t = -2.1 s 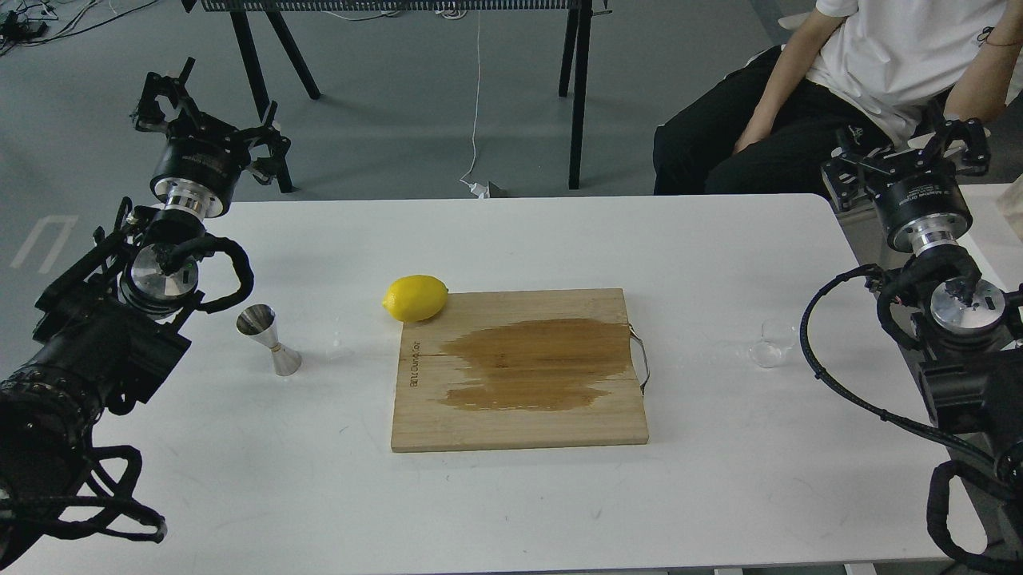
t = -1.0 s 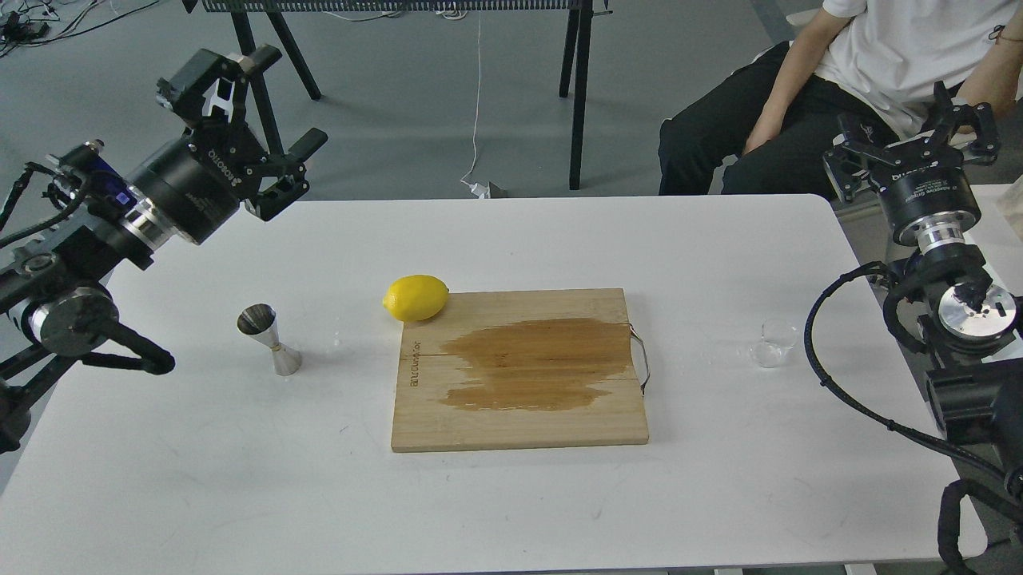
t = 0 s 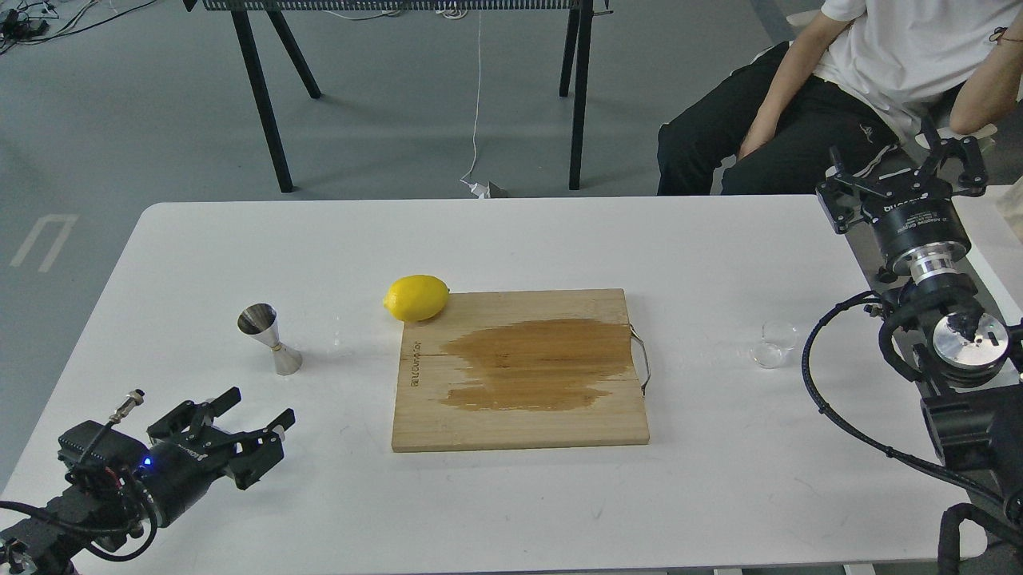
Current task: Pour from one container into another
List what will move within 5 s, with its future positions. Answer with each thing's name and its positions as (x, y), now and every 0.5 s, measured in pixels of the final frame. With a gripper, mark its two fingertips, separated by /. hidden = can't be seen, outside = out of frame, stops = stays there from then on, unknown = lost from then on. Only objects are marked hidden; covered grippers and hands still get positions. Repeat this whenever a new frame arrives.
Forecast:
steel jigger: (269, 340) (269, 340) (269, 340) (280, 327) (315, 286) (350, 246) (464, 248) (523, 295) (524, 315) (528, 319) (520, 330)
robot's left gripper: (292, 417)/(243, 396) (306, 369)/(268, 355) (287, 351)/(253, 339) (299, 342)/(282, 336) (288, 338)/(284, 336) (353, 261)/(349, 258) (497, 256)/(494, 253) (531, 314)/(528, 312) (531, 328)/(527, 324) (542, 333)/(528, 323) (543, 338)/(520, 321)
robot's right gripper: (925, 119)/(840, 147) (929, 127)/(843, 154) (928, 127)/(843, 154) (924, 129)/(839, 157) (924, 134)/(839, 162) (936, 139)/(851, 166) (958, 160)/(872, 186) stops

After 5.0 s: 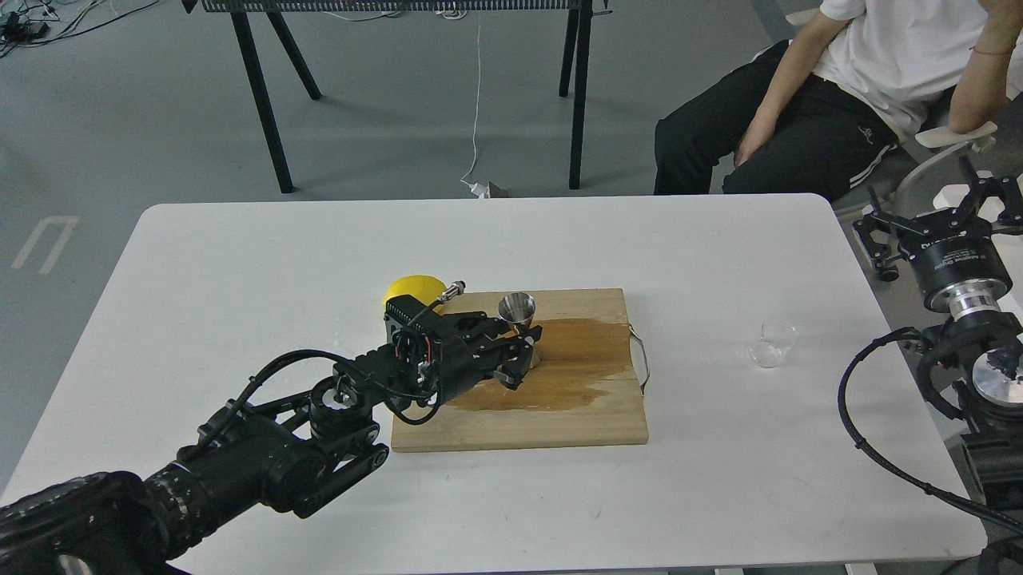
robot's left gripper: (544, 338)/(520, 320) (552, 350)/(518, 323) (504, 356)/(470, 326) (430, 352)/(388, 312) (342, 183)/(311, 196) (196, 103)/(250, 163) (79, 127)/(165, 164) (96, 146)/(179, 181) (68, 142)/(153, 179) (49, 139)/(136, 176) (17, 133)/(108, 172)
robot's right gripper: (964, 159)/(877, 185) (964, 160)/(877, 186) (967, 159)/(880, 185) (993, 156)/(903, 184) outside/(938, 173) outside/(926, 167) (962, 234)/(876, 252) (851, 342)/(784, 346) (820, 357)/(757, 359) (815, 362)/(756, 362) (803, 348)/(754, 350)

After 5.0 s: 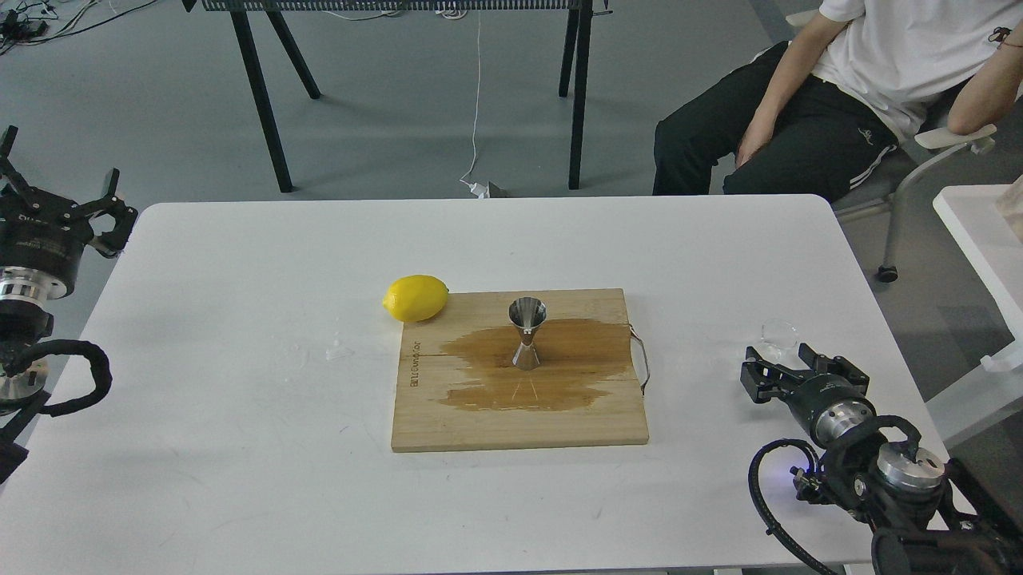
small clear glass cup: (774, 345) (774, 345) (774, 342) (745, 320) (716, 299) (659, 280) (608, 263) (563, 254) (544, 269) (534, 270) (535, 271)
robot's left gripper: (18, 134)/(109, 172) (15, 132)/(107, 170) (8, 129)/(101, 168) (3, 129)/(96, 168) outside/(87, 166) outside/(85, 168) outside/(79, 175) outside/(80, 176) outside/(79, 176) outside/(74, 175) outside/(70, 173)
robot's right gripper: (803, 347)/(755, 349) (804, 351)/(757, 352) (786, 341)/(748, 343) (775, 338)/(754, 339) (729, 298)/(709, 302) (631, 264)/(613, 277) (584, 244)/(569, 261) (569, 235)/(558, 255) (549, 252)/(540, 272) (537, 251)/(529, 272) (543, 242)/(537, 263)

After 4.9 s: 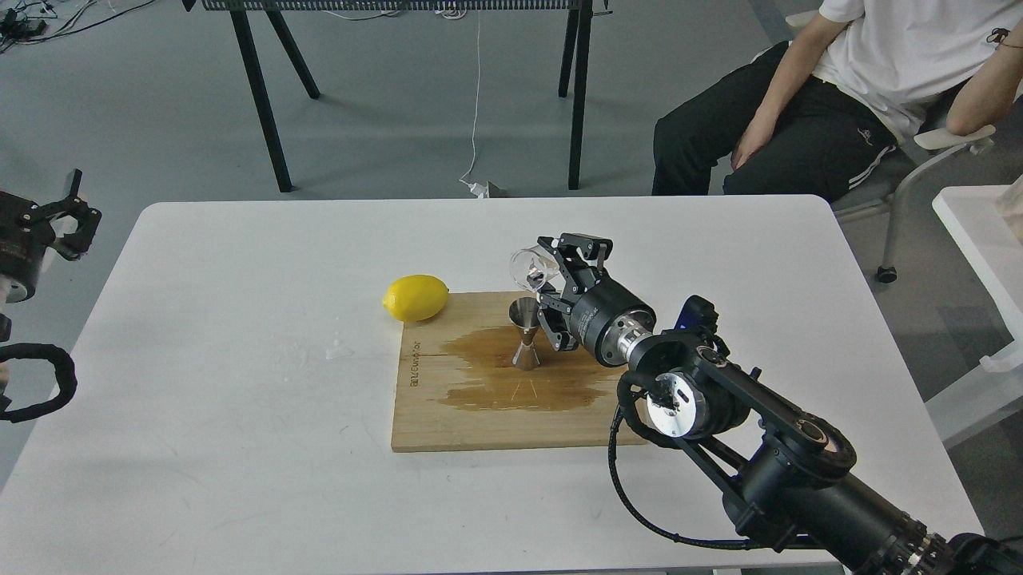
small clear glass cup: (535, 270) (532, 275) (534, 267) (535, 267) (532, 262) (527, 265) (522, 270) (526, 266) (532, 260) (572, 244) (671, 243)
robot's right gripper: (541, 245)/(535, 265) (537, 249)/(533, 269) (537, 240)/(535, 259) (537, 240)/(538, 259) (537, 232)/(539, 250) (528, 236)/(533, 253) (523, 243)/(529, 258) (518, 241)/(526, 255) (525, 243)/(535, 254) (556, 208)/(560, 225) (679, 217)/(666, 236)

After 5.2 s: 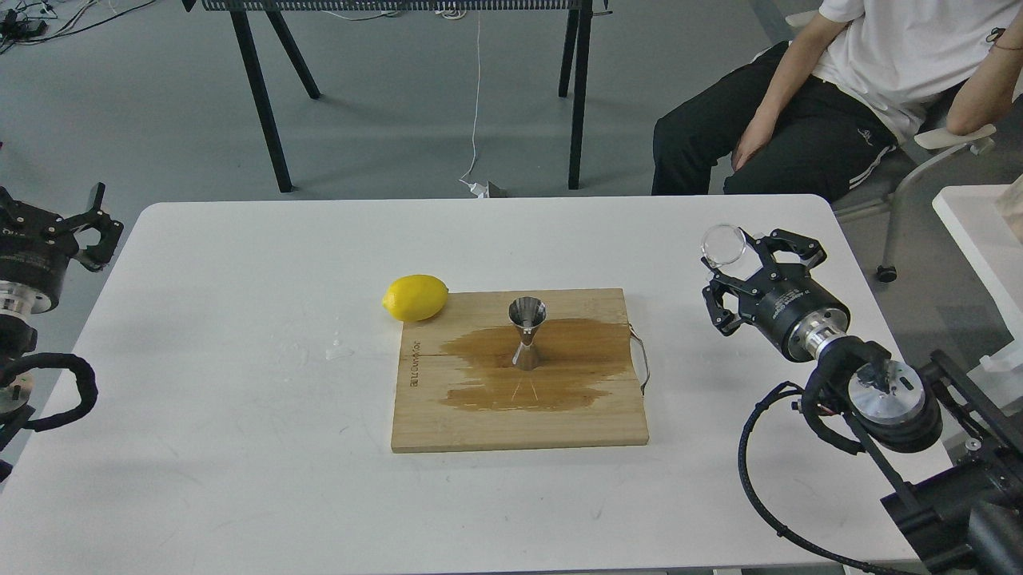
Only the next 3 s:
small clear glass cup: (726, 251) (767, 308) (760, 349) stops
robot's left gripper: outside/(92, 186) (36, 153)/(124, 189) (39, 156)/(126, 192) (34, 156)/(122, 192) (31, 155)/(119, 192) (27, 154)/(116, 191) (23, 153)/(112, 190)
robot's right gripper: (728, 232)/(710, 248) (770, 302)/(749, 309) (760, 348)/(741, 353) (765, 339)/(738, 345) (783, 342)/(732, 354) (798, 332)/(741, 344) (854, 234)/(784, 256)

